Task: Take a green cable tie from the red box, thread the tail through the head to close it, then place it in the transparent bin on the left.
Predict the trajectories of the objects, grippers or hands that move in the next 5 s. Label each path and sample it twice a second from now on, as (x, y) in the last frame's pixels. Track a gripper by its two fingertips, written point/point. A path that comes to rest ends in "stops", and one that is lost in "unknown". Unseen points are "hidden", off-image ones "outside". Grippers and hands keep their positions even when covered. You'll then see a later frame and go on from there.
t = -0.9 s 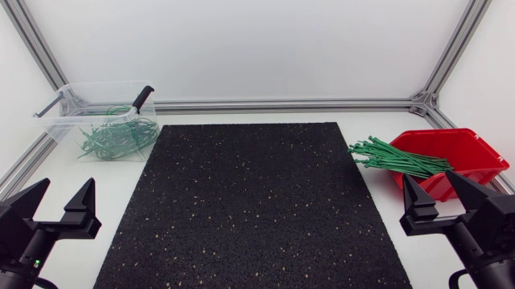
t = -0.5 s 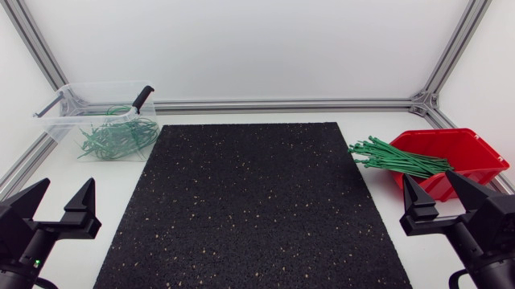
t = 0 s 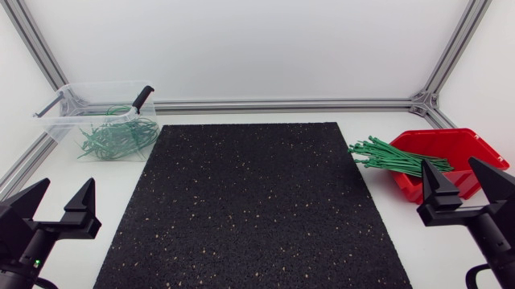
green cable tie: (399, 169) (399, 169) (399, 169) (399, 169) (399, 169) (399, 169) (399, 169) (400, 170) (405, 172) (407, 152) (409, 133)
robot's right gripper: (419, 161)/(471, 159) (437, 116)/(493, 114) (413, 118)/(454, 101) (400, 163)/(418, 134) (397, 175)/(403, 144) (389, 178)/(390, 157) (382, 176)/(382, 163) (382, 172)/(382, 167) (385, 172)/(385, 170) (399, 143)/(400, 140) (408, 107)/(408, 105)

